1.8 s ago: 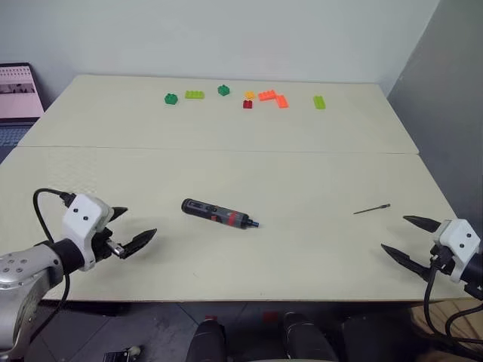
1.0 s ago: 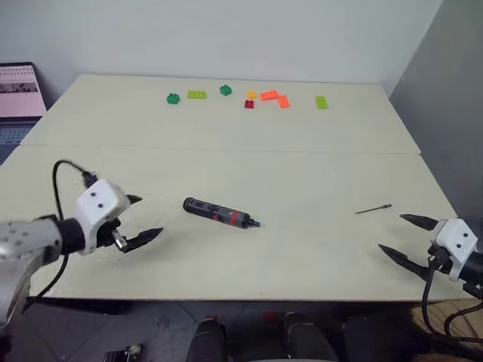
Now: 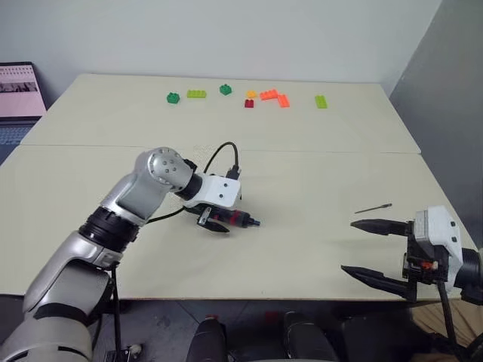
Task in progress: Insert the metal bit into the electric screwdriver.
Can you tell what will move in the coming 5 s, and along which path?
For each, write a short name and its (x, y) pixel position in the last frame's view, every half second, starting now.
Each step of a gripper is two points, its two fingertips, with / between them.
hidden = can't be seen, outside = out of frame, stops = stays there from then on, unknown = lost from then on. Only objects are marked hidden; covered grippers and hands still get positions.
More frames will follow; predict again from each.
black electric screwdriver: (220, 214) (220, 214) (220, 214) (220, 214) (220, 214) (224, 212) (255, 178) (254, 147) (240, 151) (235, 162) (234, 166)
left gripper: (240, 199)/(229, 232) (248, 204)/(241, 236) (249, 207)/(241, 238) (249, 208)/(239, 236) (248, 210)/(239, 235) (248, 215)/(242, 230) (275, 174)/(277, 186) (262, 128)/(273, 135) (238, 125)/(253, 129) (231, 138)/(249, 142) (228, 143)/(248, 147)
right gripper: (350, 224)/(340, 266) (345, 218)/(336, 262) (345, 210)/(334, 253) (343, 213)/(332, 256) (341, 216)/(330, 259) (338, 216)/(327, 259) (337, 209)/(326, 253) (334, 173)/(318, 216) (327, 152)/(310, 195) (335, 163)/(326, 204) (353, 180)/(355, 217)

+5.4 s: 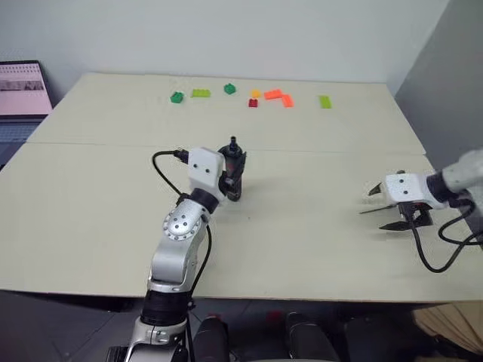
black electric screwdriver: (233, 170) (232, 170) (230, 171) (230, 172) (236, 166) (244, 162) (243, 167) stops
thin metal bit: (377, 209) (376, 209) (375, 209) (372, 203) (344, 152) (303, 96) (280, 78) (260, 76) (248, 86) (245, 95) (246, 98)
left gripper: (225, 148)/(247, 152) (223, 149)/(245, 153) (222, 150)/(243, 154) (221, 150)/(242, 154) (228, 144)/(249, 148) (237, 139)/(257, 143) stops
right gripper: (368, 195)/(379, 228) (369, 199)/(379, 222) (371, 203)/(376, 216) (370, 200)/(371, 205) (341, 153)/(340, 156) (302, 100)/(300, 102) (280, 81)/(276, 83) (261, 80)/(257, 81) (250, 90)/(245, 91) (246, 98)/(242, 100) (247, 100)/(243, 102)

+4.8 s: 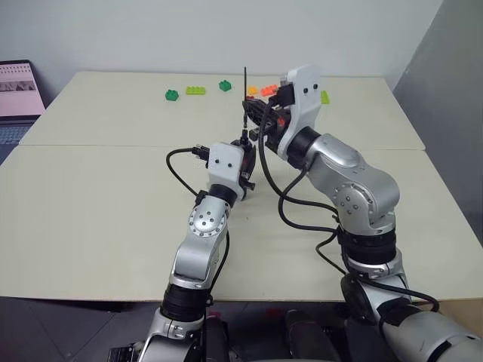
right gripper: (247, 101)/(242, 103) (248, 100)/(243, 103) (248, 104)/(243, 106) (248, 102)/(244, 105) (249, 97)/(244, 99) (246, 100)/(241, 103) (245, 103)/(240, 104) (244, 103)/(239, 105) (244, 105)/(239, 107) (243, 108)/(238, 110) (243, 109)/(238, 112)

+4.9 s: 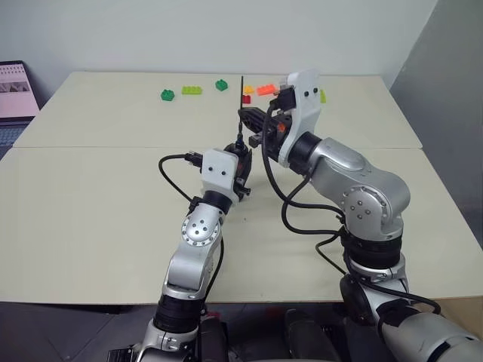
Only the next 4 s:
black electric screwdriver: (239, 168) (239, 168) (239, 168) (239, 168) (239, 168) (246, 161) (257, 159) (264, 174) (266, 179)
thin metal bit: (241, 106) (241, 109) (241, 112) (241, 112) (241, 112) (273, 122) (312, 144) (315, 176) (316, 189)
left gripper: (232, 145)/(251, 149) (232, 145)/(251, 150) (232, 145)/(251, 150) (232, 145)/(251, 150) (232, 145)/(251, 150) (252, 143)/(264, 152) (278, 149)/(280, 161) (283, 172)/(284, 187) (286, 175)/(285, 203)
right gripper: (243, 109)/(238, 111) (243, 112)/(238, 114) (243, 114)/(238, 117) (242, 115)/(230, 123) (256, 105)/(232, 118) (303, 120)/(279, 142) (337, 155)/(321, 191) (358, 176)/(346, 212) (369, 183)/(358, 218)

